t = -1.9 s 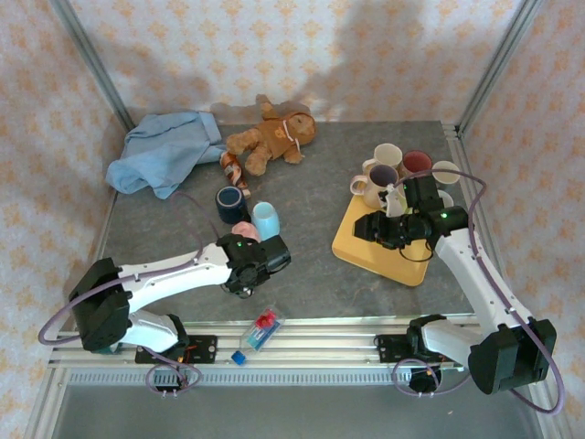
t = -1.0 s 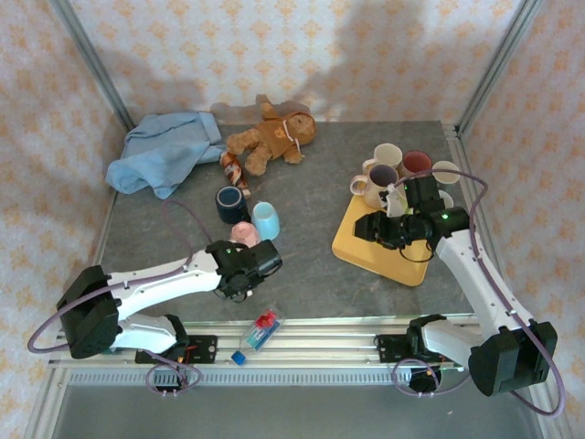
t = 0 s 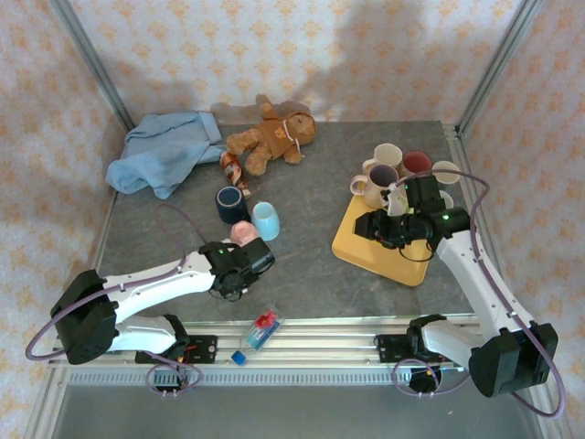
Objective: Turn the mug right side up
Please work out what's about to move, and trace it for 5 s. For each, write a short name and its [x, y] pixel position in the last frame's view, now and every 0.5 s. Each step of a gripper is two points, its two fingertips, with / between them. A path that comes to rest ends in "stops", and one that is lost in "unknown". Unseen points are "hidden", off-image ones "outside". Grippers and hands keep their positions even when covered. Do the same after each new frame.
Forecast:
robot's left gripper: [237, 280]/[240, 278] [232, 265]/[235, 263] [223, 247]/[225, 246] [218, 256]/[220, 255] [219, 251]/[220, 251] [217, 260]/[217, 260] [214, 267]/[214, 267] [203, 275]/[216, 269] [205, 271]/[217, 263] [206, 274]/[214, 267] [210, 272]/[219, 265]

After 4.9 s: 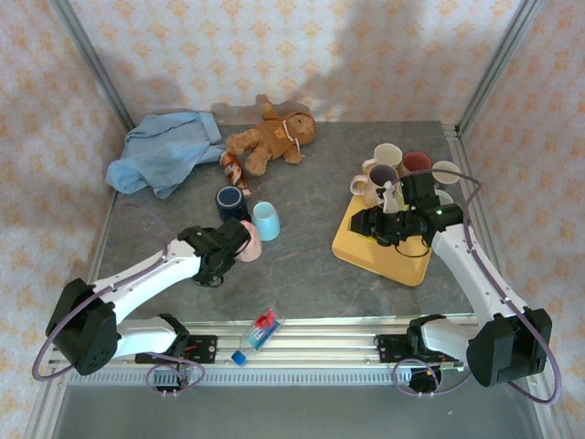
pale pink mug: hidden hidden [207, 262] hidden hidden hidden hidden [222, 163] [254, 135] [271, 122] [276, 121]
robot's left gripper: [207, 273]/[216, 267] [211, 272]/[222, 263] [211, 271]/[220, 264] [211, 268]/[217, 264] [210, 267]/[213, 265] [206, 260]/[209, 258] [202, 227]/[205, 225] [221, 180]/[224, 178] [259, 150]/[261, 147] [282, 132]/[284, 130] [289, 127]/[290, 126]
robot's right gripper: [349, 228]/[359, 234] [349, 230]/[359, 235] [349, 230]/[359, 235] [349, 230]/[359, 236] [349, 230]/[359, 236] [349, 228]/[358, 235] [342, 215]/[350, 223] [330, 176]/[335, 187] [306, 146]/[307, 160] [301, 133]/[298, 148] [296, 130]/[290, 144]

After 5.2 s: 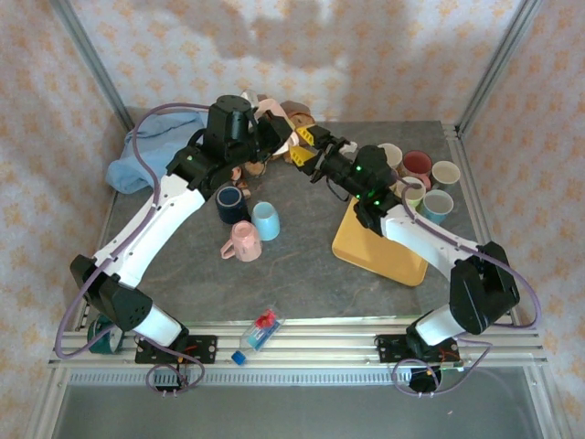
pale pink mug: [277, 121] [287, 112] [298, 78] [309, 77] [311, 75] [311, 71] [311, 73] [310, 76] [311, 80] [315, 85] [328, 123]
robot's left gripper: [289, 127]/[290, 126] [301, 120]/[301, 120] [309, 94]/[309, 94] [318, 98]/[318, 98] [322, 96]/[322, 96] [322, 93]/[322, 93] [321, 95]/[321, 95] [322, 98]/[322, 98] [315, 108]/[323, 116] [289, 119]/[302, 126] [271, 143]/[286, 152]
robot's right gripper: [298, 130]/[292, 144] [317, 135]/[309, 150] [328, 121]/[317, 136] [335, 112]/[322, 124] [345, 101]/[329, 113] [334, 100]/[320, 111] [334, 96]/[323, 104] [326, 98]/[323, 100] [323, 103]/[321, 105] [332, 105]/[330, 107] [346, 135]/[348, 136]

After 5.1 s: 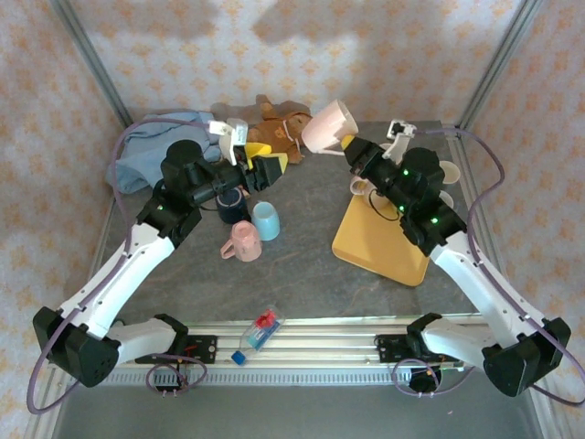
pale pink mug: [330, 128] [353, 174] [370, 202] [368, 207] stops
robot's left gripper: [270, 146]/[285, 155] [268, 168]/[283, 180] [272, 181]/[286, 194] [273, 188]/[287, 200] [272, 192]/[286, 204] [271, 192]/[286, 203] [262, 193]/[278, 207] [240, 215]/[254, 234] [222, 232]/[237, 249] [216, 240]/[228, 253] [221, 244]/[232, 256]
robot's right gripper: [347, 139]/[348, 140] [362, 181]/[365, 180] [380, 208]/[383, 207] [375, 212]/[377, 211] [369, 213]/[372, 212] [366, 214]/[374, 210] [376, 211]/[390, 206] [382, 203]/[395, 205] [370, 216]/[381, 221] [364, 221]/[374, 226] [361, 220]/[370, 226]

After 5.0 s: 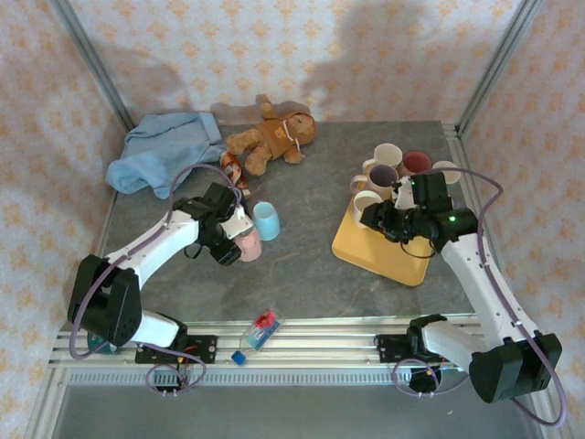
salmon pink faceted mug: [244, 241] [245, 241] [248, 239] [249, 239] [251, 232] [253, 216] [259, 190] [268, 167] [278, 158] [286, 151] [287, 147]
robot's left gripper: [221, 244]/[232, 257] [226, 243]/[232, 252] [234, 242]/[236, 245] [234, 246]/[236, 248] [234, 243]/[236, 245] [236, 234]/[238, 236] [241, 200]/[243, 202] [255, 181]/[257, 183] [269, 174]/[270, 177] [274, 170]/[275, 172] [279, 167]/[280, 169]
robot's right gripper: [361, 220]/[370, 226] [359, 213]/[368, 220] [358, 204]/[366, 210] [359, 203]/[367, 210] [361, 207]/[369, 213] [353, 206]/[361, 212] [327, 201]/[333, 202] [312, 194]/[315, 192] [304, 194]/[304, 186] [299, 194]/[298, 184] [294, 184]/[293, 174]

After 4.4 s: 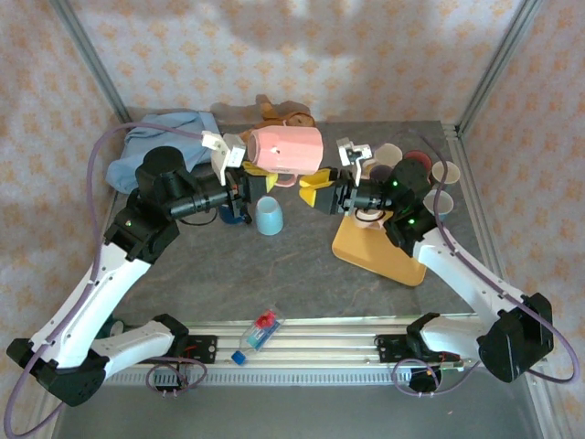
salmon pink faceted mug: [285, 152] [287, 148] [289, 143] [288, 140] [290, 142] [311, 147] [350, 170] [386, 188] [399, 201] hidden hidden
robot's left gripper: [273, 170]/[274, 172] [278, 167]/[279, 169] [279, 164]/[281, 166] [281, 161]/[283, 163] [273, 160]/[283, 172] [265, 168]/[279, 183] [259, 178]/[275, 194] [257, 182]/[276, 201] [257, 185]/[276, 204] [257, 186]/[277, 206] [259, 189]/[279, 210]
robot's right gripper: [301, 192]/[300, 183] [295, 186]/[294, 176] [297, 174]/[296, 166] [297, 163]/[297, 162] [300, 166]/[301, 165] [323, 169]/[324, 169] [360, 190]/[362, 190] [394, 202]/[397, 203] [413, 226]/[415, 227] [404, 238]/[407, 239] [399, 236]/[401, 236]

